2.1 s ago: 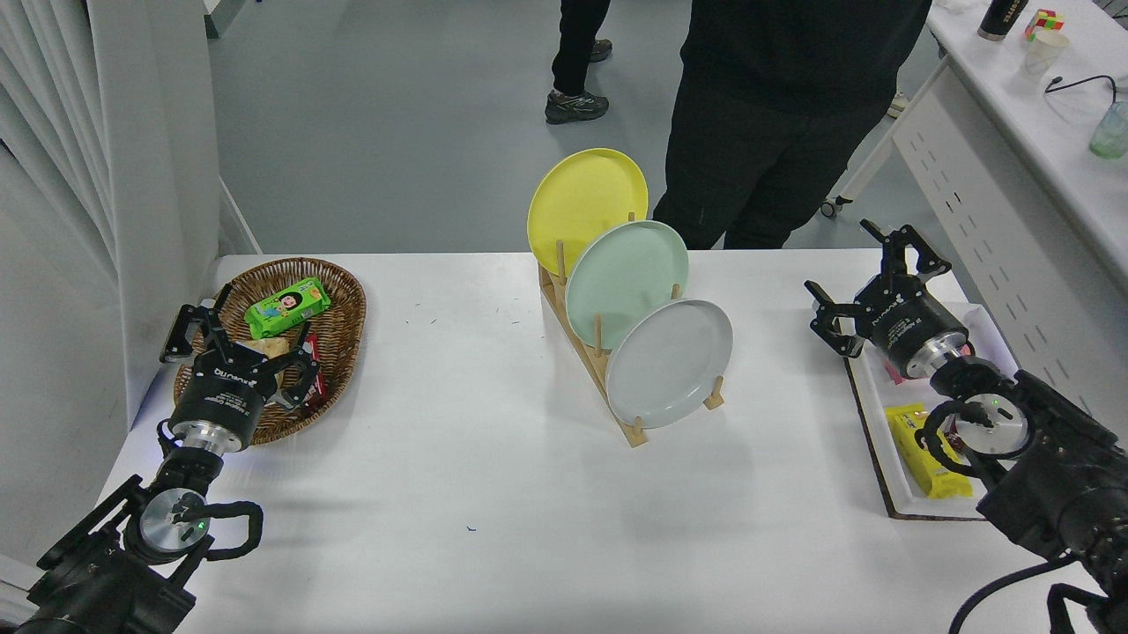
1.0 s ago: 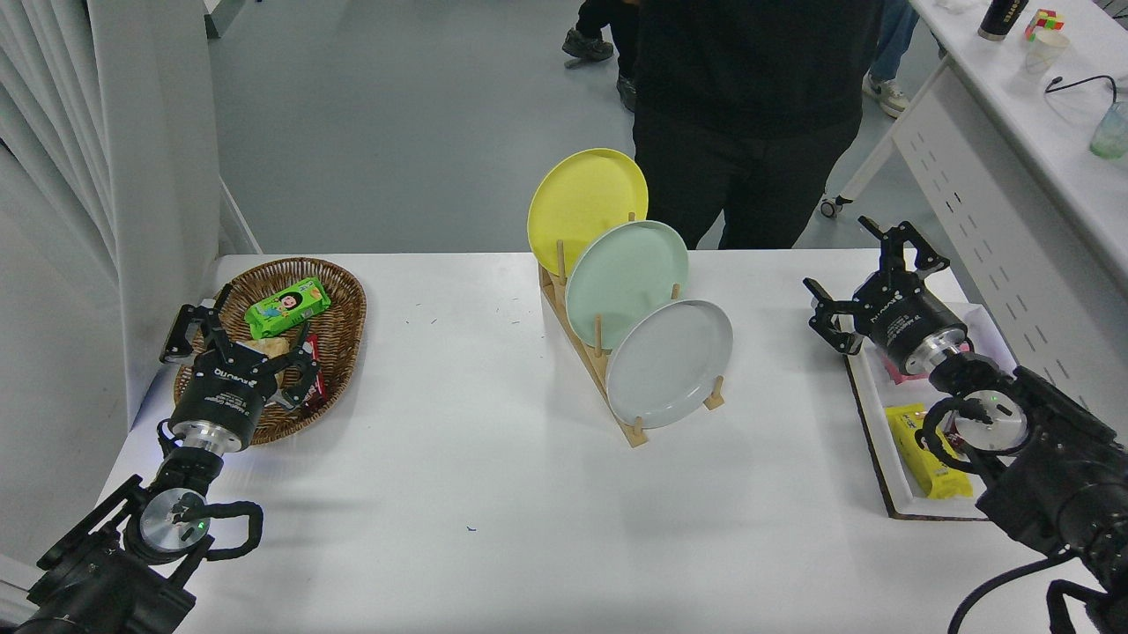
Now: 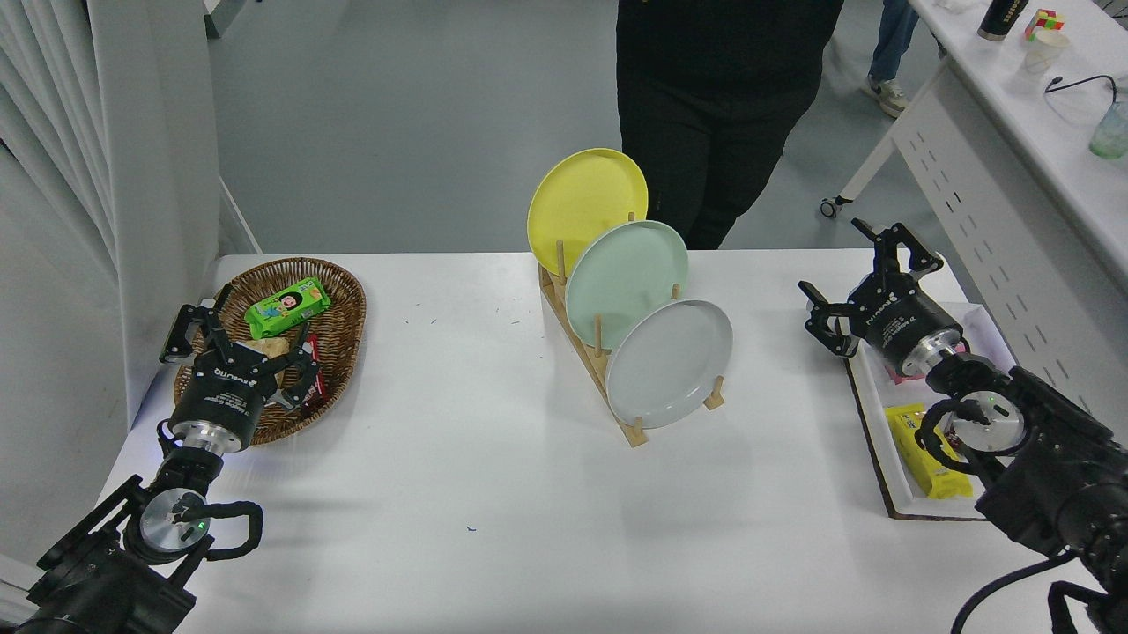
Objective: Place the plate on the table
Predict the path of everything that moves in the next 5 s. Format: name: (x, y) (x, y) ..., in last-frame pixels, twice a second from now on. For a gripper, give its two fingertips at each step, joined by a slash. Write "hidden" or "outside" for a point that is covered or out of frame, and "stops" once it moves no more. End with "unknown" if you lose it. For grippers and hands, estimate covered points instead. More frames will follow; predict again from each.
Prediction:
robot's right gripper: (857, 219)/(806, 275) (838, 215)/(791, 276) (801, 245)/(763, 309) (774, 263)/(742, 327) (739, 269)/(717, 335) (717, 266)/(700, 329) (698, 265)/(685, 329) (689, 273)/(680, 335) (679, 273)/(672, 330) (668, 276)/(663, 323) (660, 277)/(656, 320)

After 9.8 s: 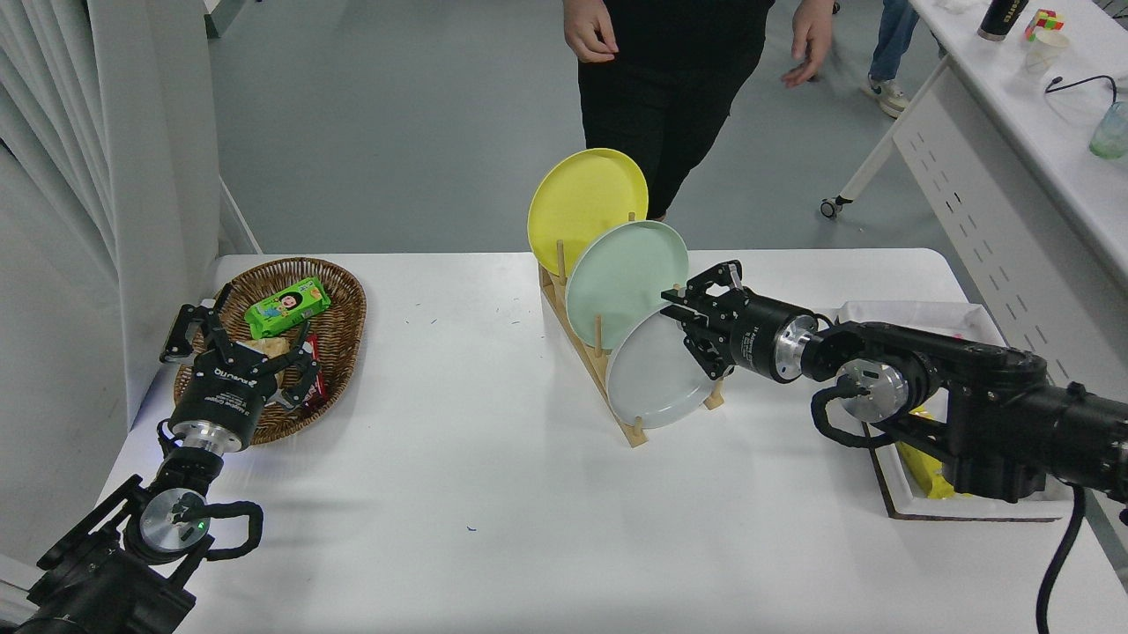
grey plate: (668, 363) (668, 363) (666, 361) (663, 359) (660, 355) (659, 351) (658, 346) (650, 332) (636, 318) (613, 327) (580, 379)
robot's right gripper: (665, 289)/(664, 302) (666, 290)/(665, 300) (667, 290)/(666, 297) (668, 290)/(668, 295) (671, 290)/(671, 292) (674, 286)/(674, 288) (677, 284)/(677, 284) (672, 267)/(672, 267) (658, 240)/(658, 240) (631, 242)/(631, 242) (601, 290)/(601, 290)

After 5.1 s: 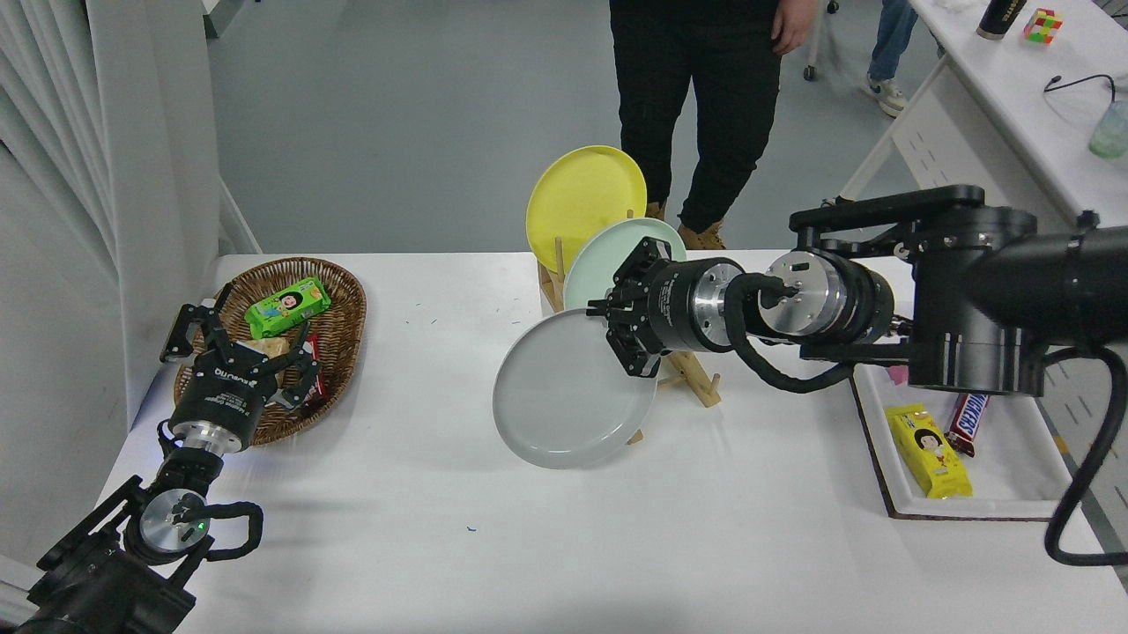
grey plate: (575, 387) (561, 450) (542, 520) (534, 537) (533, 544) (529, 553) (528, 552) (526, 553) (528, 553) stops
robot's right gripper: (597, 300)/(597, 300) (589, 363)/(589, 363) (586, 429)/(586, 429) (587, 461)/(587, 461) (588, 480)/(588, 480) (588, 495)/(588, 495) (590, 493)/(590, 493) (586, 497)/(586, 497) (587, 497)/(587, 497) (590, 498)/(590, 498) (596, 491)/(590, 498)

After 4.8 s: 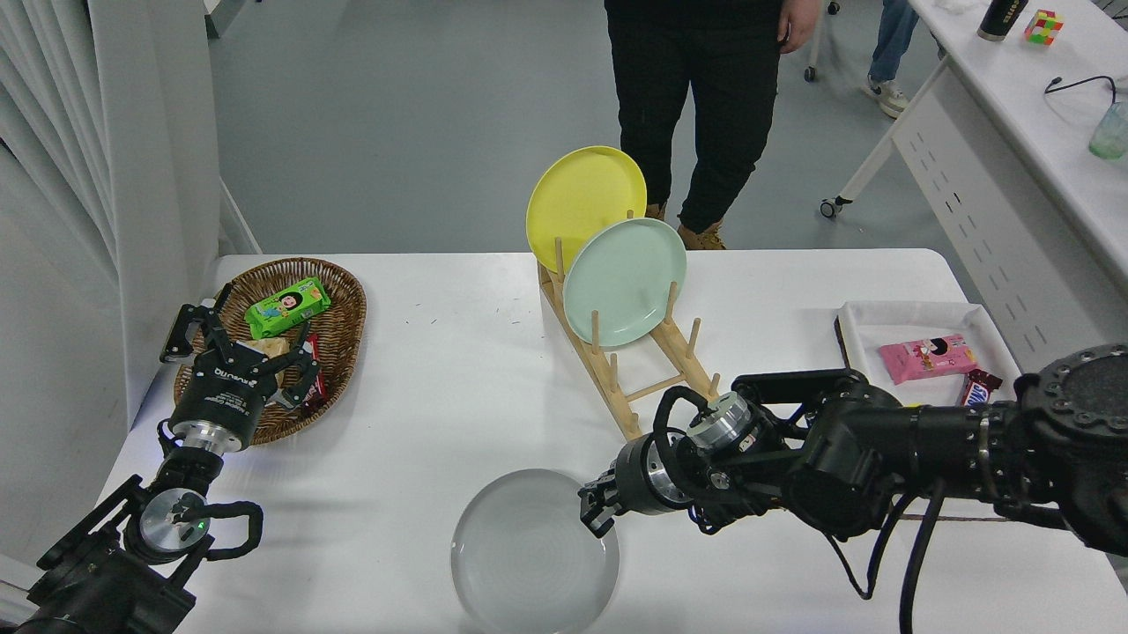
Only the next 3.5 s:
robot's right gripper: (592, 495)/(591, 497) (598, 487)/(589, 499) (608, 436)/(572, 489) (586, 364)/(557, 432) (543, 314)/(534, 392) (530, 286)/(527, 367) (648, 189)/(612, 265) (781, 161)/(719, 222)

